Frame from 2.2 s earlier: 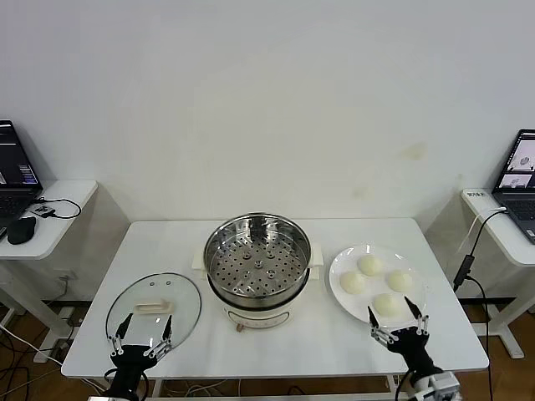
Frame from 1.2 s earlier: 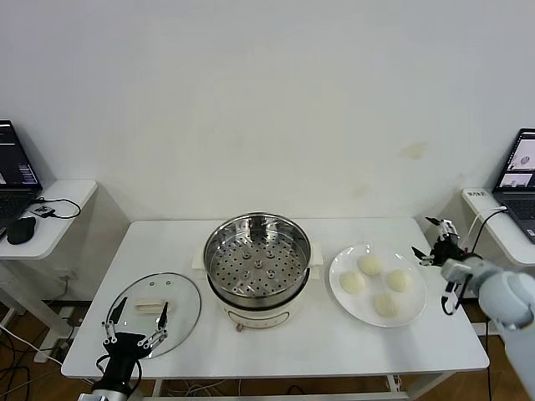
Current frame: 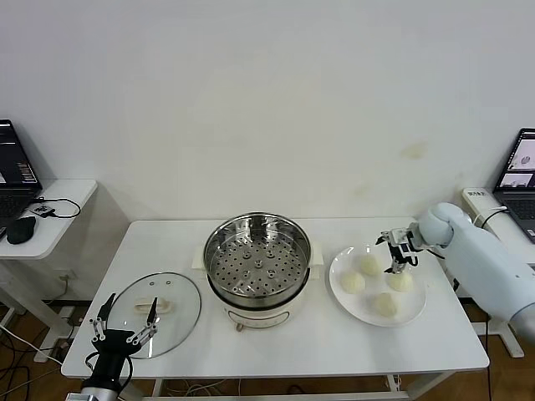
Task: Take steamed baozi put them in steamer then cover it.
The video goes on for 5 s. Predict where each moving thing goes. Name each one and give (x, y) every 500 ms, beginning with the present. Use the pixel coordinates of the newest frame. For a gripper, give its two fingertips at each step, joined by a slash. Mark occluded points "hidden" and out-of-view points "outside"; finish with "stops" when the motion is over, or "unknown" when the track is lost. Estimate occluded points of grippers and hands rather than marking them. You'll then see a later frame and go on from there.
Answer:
white baozi: (370, 265) (370, 265) (370, 265) (371, 255) (373, 239) (331, 197) (276, 214) (255, 231) (255, 236) stops
robot's left gripper: (113, 294)/(153, 298) (110, 295)/(151, 299) (109, 296)/(150, 300) (109, 296)/(150, 300) (111, 294)/(152, 298) (113, 290)/(154, 295) (106, 291)/(147, 295) (102, 293)/(144, 296) (101, 293)/(143, 296) (102, 294)/(144, 297) (98, 291)/(140, 294)
robot's right gripper: (377, 248)/(384, 274) (372, 251)/(379, 277) (369, 256)/(376, 277) (373, 257)/(378, 273) (369, 224)/(374, 242) (318, 184)/(326, 204) (258, 213)/(272, 230) (248, 228)/(265, 240) (247, 236)/(265, 245) (246, 228)/(272, 240) (275, 201)/(297, 226)

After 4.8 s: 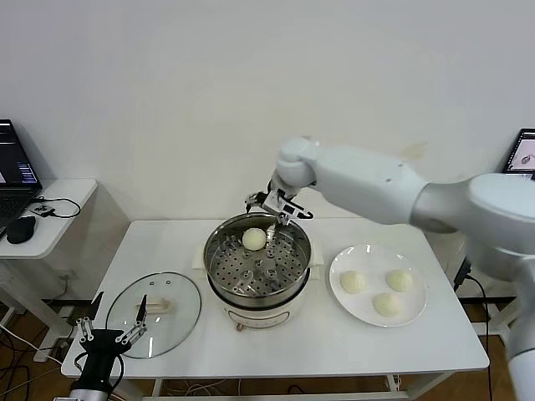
white baozi: (353, 282) (353, 282) (353, 282) (353, 282) (353, 282) (351, 282) (351, 281) (356, 262) (340, 222) (299, 226) (253, 243)
robot's left gripper: (101, 293)/(143, 295) (104, 288)/(145, 292) (103, 288)/(144, 292) (97, 291)/(139, 294) (97, 292)/(138, 295) (98, 293)/(139, 296) (98, 294)/(139, 296) (98, 292)/(140, 295) (103, 286)/(144, 290) (97, 283)/(139, 287) (93, 283)/(135, 286)
robot's right gripper: (254, 210)/(279, 229) (322, 207)/(338, 236) (363, 239)/(374, 269) (359, 262)/(370, 290) (349, 269)/(359, 296) (349, 270)/(359, 296) (351, 273)/(358, 294) (355, 253)/(362, 274) (338, 206)/(345, 229) (277, 206)/(281, 230) (242, 235)/(244, 258)

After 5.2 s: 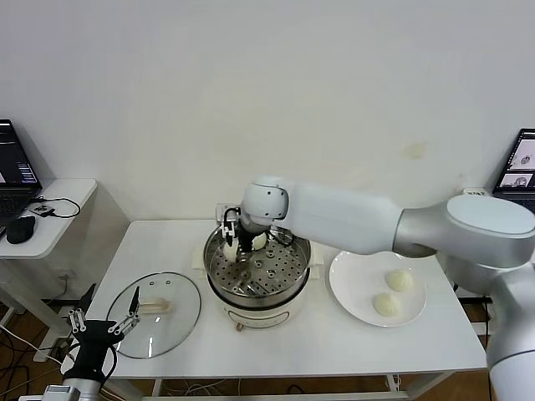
white baozi: (235, 250) (229, 256) (226, 260) stops
white baozi: (386, 304) (386, 304) (386, 304) (386, 304) (386, 304) (386, 304) (386, 304) (386, 304) (388, 300) (380, 268) (346, 233)
robot's left gripper: (93, 284)/(135, 287) (94, 285)/(136, 287) (94, 285)/(137, 287) (101, 282)/(143, 286) (107, 282)/(148, 286) (107, 284)/(148, 288) (105, 285)/(146, 289) (104, 286)/(145, 289) (105, 285)/(146, 289) (107, 283)/(148, 287) (107, 281)/(149, 285)
robot's right gripper: (235, 241)/(236, 265) (229, 248)/(229, 271) (237, 231)/(240, 261) (310, 217)/(321, 248) (378, 250)/(390, 281) (396, 284)/(408, 315) (392, 287)/(403, 317) (385, 291)/(393, 317) (385, 294)/(391, 315) (387, 275)/(393, 294) (350, 214)/(356, 235)

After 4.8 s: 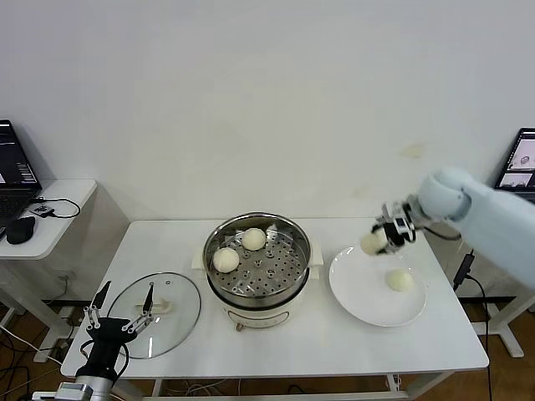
white baozi: (373, 243) (305, 217) (257, 250) (255, 262) (253, 274) (252, 281) stops
robot's left gripper: (108, 282)/(149, 286) (103, 281)/(145, 284) (95, 282)/(138, 284) (94, 284)/(137, 286) (95, 285)/(138, 287) (98, 284)/(140, 286) (101, 281)/(143, 284) (104, 280)/(145, 284) (101, 283)/(143, 287) stops
robot's right gripper: (373, 237)/(378, 257) (304, 209)/(312, 230) (253, 241)/(267, 260) (242, 268)/(261, 281) (243, 276)/(264, 287) (240, 264)/(270, 281) (294, 226)/(315, 253) (374, 239)/(386, 269) (405, 256)/(412, 285) (404, 263)/(410, 290) (401, 271)/(406, 293)

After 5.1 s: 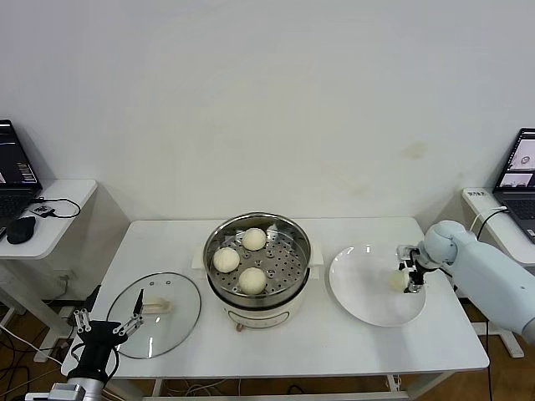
white baozi: (400, 280) (399, 266) (398, 253) (344, 215) (286, 228) (273, 249) (278, 254) stops
robot's left gripper: (98, 285)/(140, 289) (98, 286)/(140, 289) (100, 283)/(142, 287) (104, 280)/(145, 284) (101, 280)/(143, 284) (97, 280)/(139, 284) (97, 280)/(139, 284) (97, 280)/(139, 283) (95, 282)/(137, 284) (90, 288)/(131, 291) (79, 287)/(108, 303)
robot's right gripper: (401, 272)/(405, 294) (400, 270)/(403, 288) (399, 250)/(403, 268) (353, 208)/(356, 228) (293, 217)/(296, 239) (278, 240)/(278, 260) (281, 246)/(282, 266) (284, 233)/(284, 262) (294, 218)/(283, 249) (337, 205)/(310, 226) (435, 259)/(398, 266)

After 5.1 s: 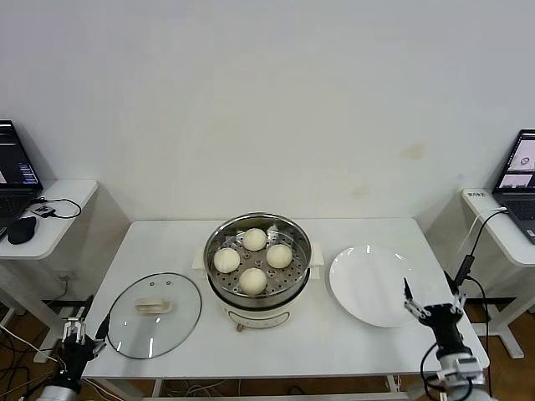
glass lid with cream handle: (154, 315) (154, 315) (154, 315) (154, 315) (152, 314) (143, 310) (129, 305) (117, 287) (145, 268) (200, 255) (243, 244)
robot's left gripper: (86, 292)/(108, 310) (115, 300)/(125, 320) (139, 288)/(145, 308) (145, 278)/(151, 298) (146, 275)/(153, 294) (147, 280)/(150, 289) (137, 279)/(138, 281) (99, 264)/(100, 266) (124, 232)/(126, 234) (189, 212)/(190, 215) (241, 211)/(242, 213)
robot's right gripper: (443, 268)/(405, 274) (463, 297)/(423, 299) (473, 310)/(431, 310) (472, 317)/(430, 318) (465, 321)/(423, 322) (458, 320)/(416, 323) (447, 318)/(407, 321) (438, 314)/(399, 318) (426, 315)/(388, 320) (410, 316)/(373, 321) (403, 318)/(368, 324)

